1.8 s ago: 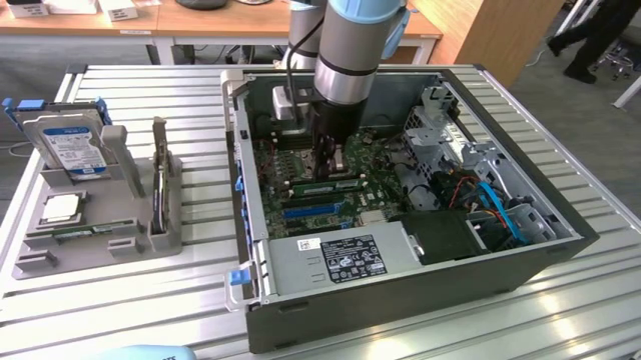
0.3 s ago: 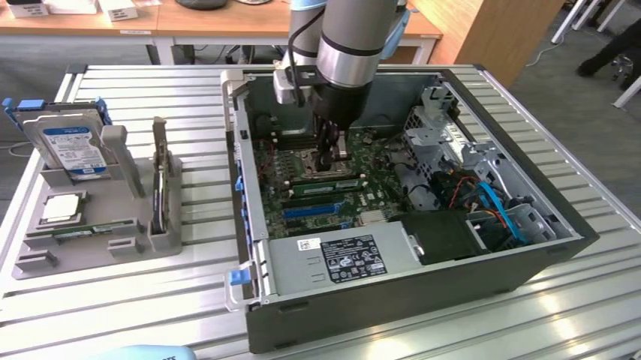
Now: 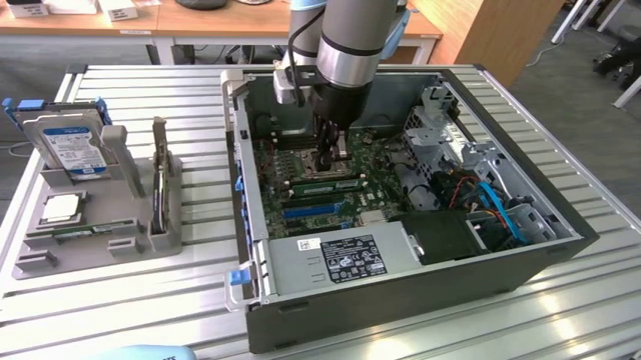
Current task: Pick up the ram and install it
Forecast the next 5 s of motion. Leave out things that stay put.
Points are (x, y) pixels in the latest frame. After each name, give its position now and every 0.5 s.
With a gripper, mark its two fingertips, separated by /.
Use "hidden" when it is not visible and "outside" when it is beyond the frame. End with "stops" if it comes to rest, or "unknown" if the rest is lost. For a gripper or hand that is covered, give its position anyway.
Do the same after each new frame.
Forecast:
gripper: (322, 169)/(322, 169) (324, 168)/(324, 169) (330, 168)/(330, 168) (336, 167)/(336, 167) stops

